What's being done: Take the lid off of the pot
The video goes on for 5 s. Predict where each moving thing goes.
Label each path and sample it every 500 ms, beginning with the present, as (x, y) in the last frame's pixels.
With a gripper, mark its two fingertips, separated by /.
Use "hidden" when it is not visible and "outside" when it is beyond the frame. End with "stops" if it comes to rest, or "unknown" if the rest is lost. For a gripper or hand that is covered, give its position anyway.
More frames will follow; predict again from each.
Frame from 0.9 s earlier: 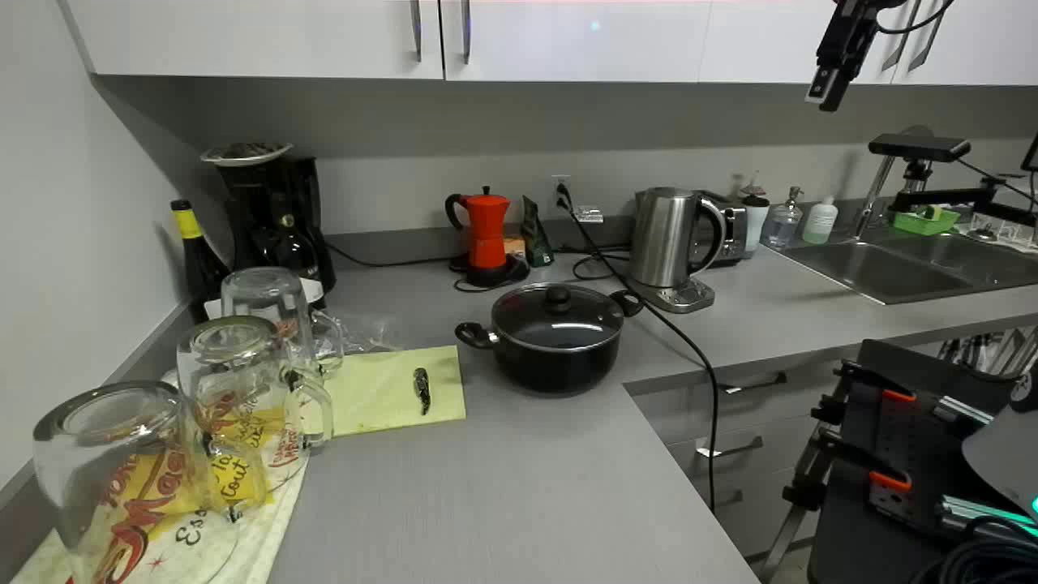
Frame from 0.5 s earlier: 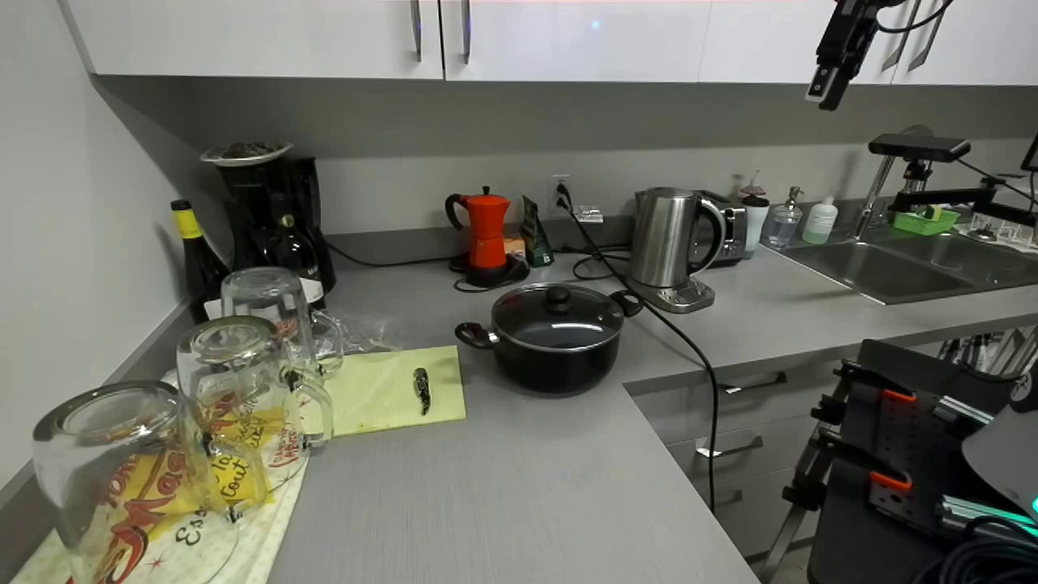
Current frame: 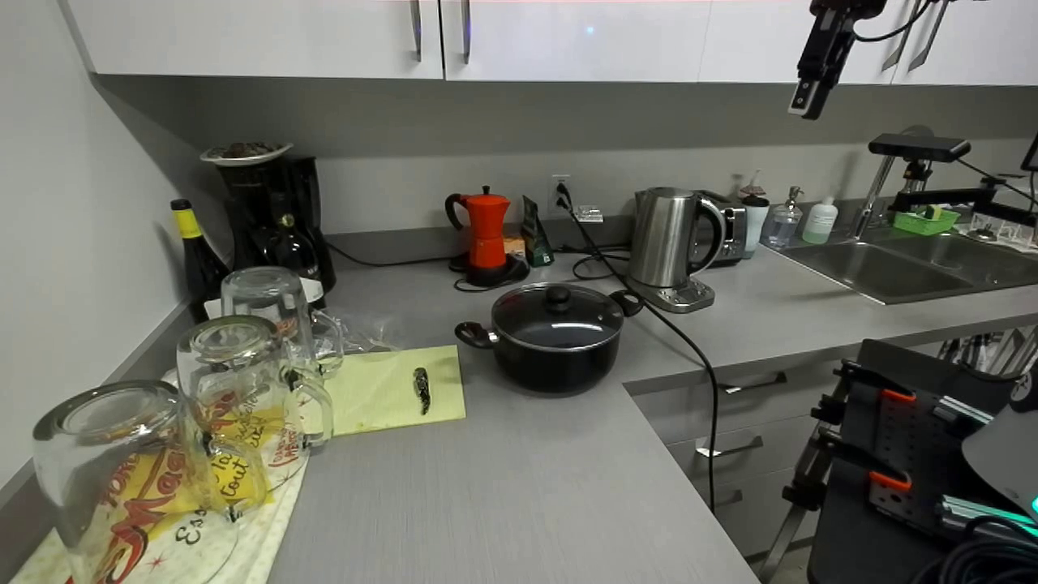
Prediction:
glass pot lid with black knob: (558, 315) (558, 315) (558, 315) (558, 315) (558, 315) (558, 315) (558, 315) (558, 316) (561, 290) (566, 251) (559, 226)
gripper: (807, 119)/(794, 116) (725, 139)/(712, 145) (639, 170)/(626, 183) (588, 199)/(576, 215) (574, 236)/(562, 255) (570, 264)/(558, 284) (568, 281)/(556, 301) (568, 284)/(555, 302) (562, 291)/(554, 301) (568, 253)/(560, 263) (569, 188)/(563, 198)

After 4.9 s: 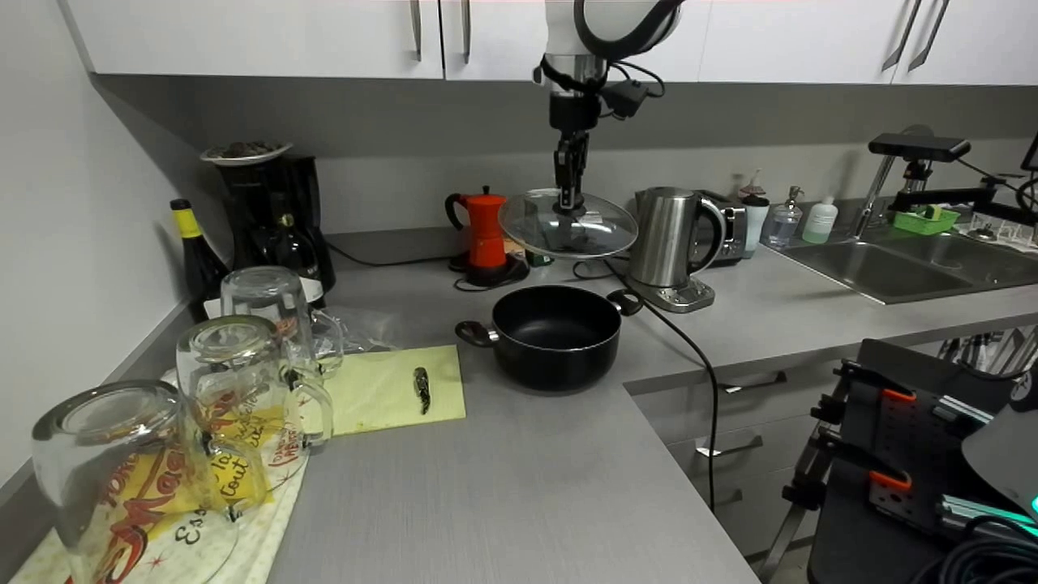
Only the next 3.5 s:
glass pot lid with black knob: (569, 222) (531, 236) (494, 251) (478, 333) (491, 444) (499, 503) (484, 522) (469, 540)
gripper: (574, 200)/(568, 210) (538, 171)/(538, 186) (493, 190)/(504, 210) (467, 265)/(492, 291) (483, 399)/(514, 425) (492, 477)/(521, 502) (476, 509)/(504, 536) (458, 508)/(484, 535)

